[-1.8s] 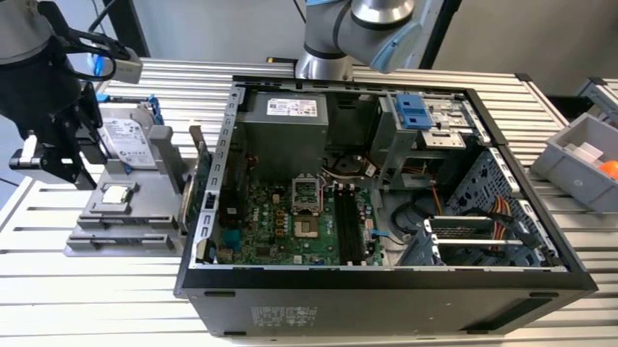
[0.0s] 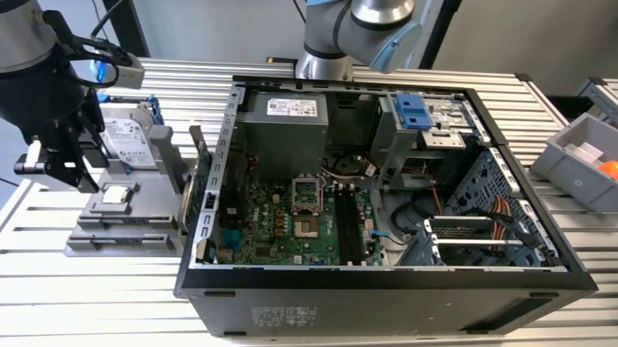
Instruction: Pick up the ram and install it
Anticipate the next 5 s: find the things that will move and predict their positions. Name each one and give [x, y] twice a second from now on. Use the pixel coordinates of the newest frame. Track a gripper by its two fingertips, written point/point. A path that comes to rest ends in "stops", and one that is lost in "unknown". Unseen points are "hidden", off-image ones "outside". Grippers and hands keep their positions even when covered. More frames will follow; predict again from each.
gripper: [101, 147]/[79, 199] [102, 148]/[80, 200] [103, 149]/[81, 201] [103, 149]/[81, 201] [103, 149]/[81, 201] [103, 151]/[81, 203] [104, 157]/[83, 209] [104, 166]/[83, 220] [105, 176]/[83, 230] [107, 181]/[85, 235] [109, 184]/[88, 239]

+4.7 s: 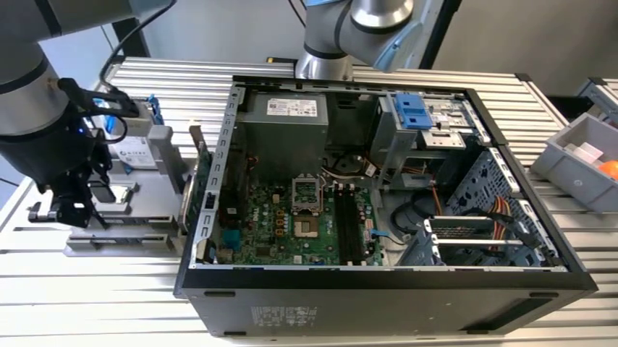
gripper: [108, 182]/[87, 237] [110, 186]/[90, 240] [113, 190]/[93, 244] [115, 193]/[95, 247] [117, 197]/[98, 250] [119, 200]/[101, 253] [121, 204]/[102, 257] [123, 208]/[104, 261] [124, 211]/[105, 264] stops

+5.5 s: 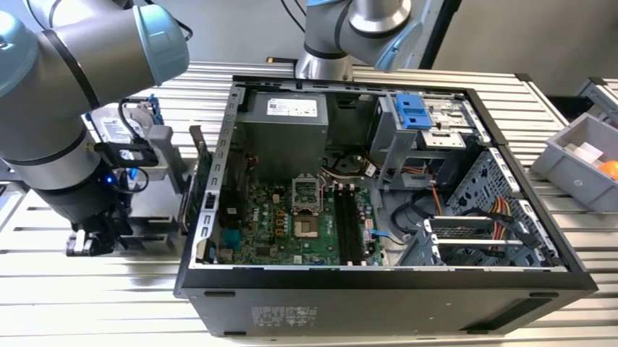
gripper: [127, 212]/[108, 264] [127, 212]/[108, 263] [127, 211]/[109, 263] [121, 239]/[121, 239] [121, 239]/[121, 239] [121, 239]/[121, 239] [121, 239]/[121, 239] [121, 239]/[121, 239] [120, 237]/[120, 237] [118, 234]/[118, 234] [116, 231]/[116, 231]

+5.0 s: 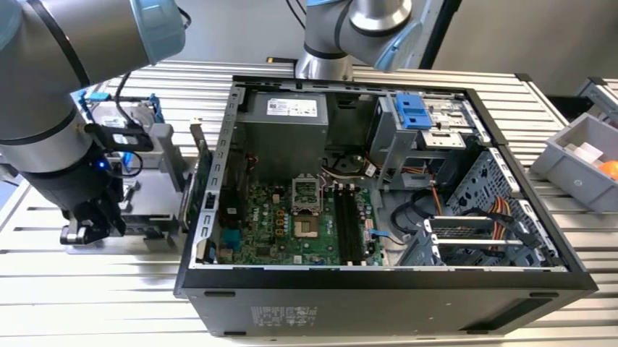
RAM stick: [114, 232] [112, 230] [110, 228] [108, 225] [106, 223] [104, 221] [102, 219] [100, 216] [99, 214] [97, 211] [94, 208]
gripper: [116, 231]/[116, 231] [115, 230]/[115, 230] [113, 228]/[113, 228] [111, 225]/[111, 225] [110, 223]/[110, 223] [108, 221]/[108, 221] [106, 218]/[106, 218] [104, 216]/[104, 216] [102, 213]/[102, 213] [100, 210]/[100, 210] [98, 207]/[98, 207]

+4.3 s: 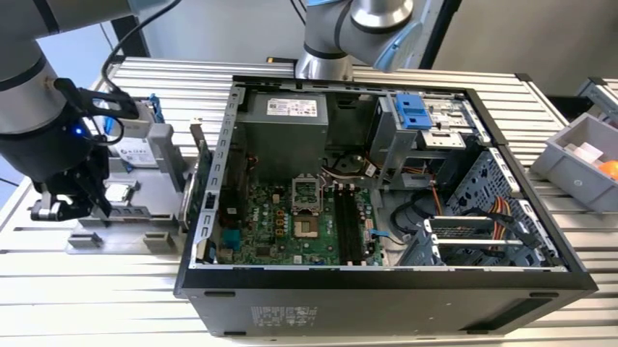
RAM stick: [98, 212] [95, 209] [93, 206] [91, 202] [89, 199] [88, 197] [87, 197] [86, 196] [85, 195] [84, 193] [82, 189]
gripper: [101, 212]/[101, 212] [99, 209]/[99, 209] [96, 206]/[96, 206] [94, 202]/[94, 202] [91, 199]/[91, 199] [91, 198]/[91, 198] [91, 198]/[91, 198] [91, 198]/[91, 198] [91, 198]/[91, 198] [90, 196]/[90, 196] [86, 191]/[86, 191]

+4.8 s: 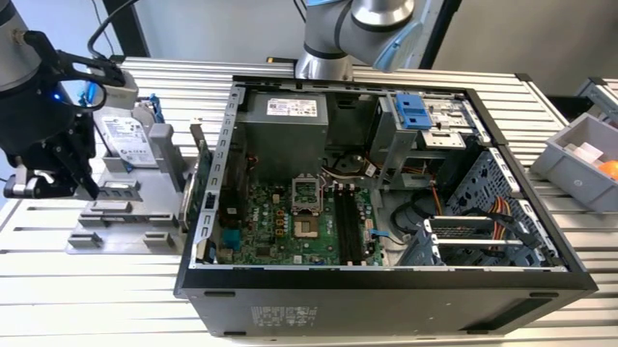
RAM stick: [84, 193] [78, 185] [73, 176] [67, 168] [62, 160] [60, 155] [59, 150] [57, 146] [56, 142] [57, 141] [63, 141]
gripper: [88, 193]/[88, 193] [82, 186]/[82, 186] [77, 179]/[77, 179] [70, 169]/[70, 169] [63, 159]/[63, 159] [56, 149]/[56, 149] [50, 141]/[50, 141] [56, 141]/[56, 141] [60, 141]/[60, 141] [60, 141]/[60, 141] [68, 141]/[68, 141]

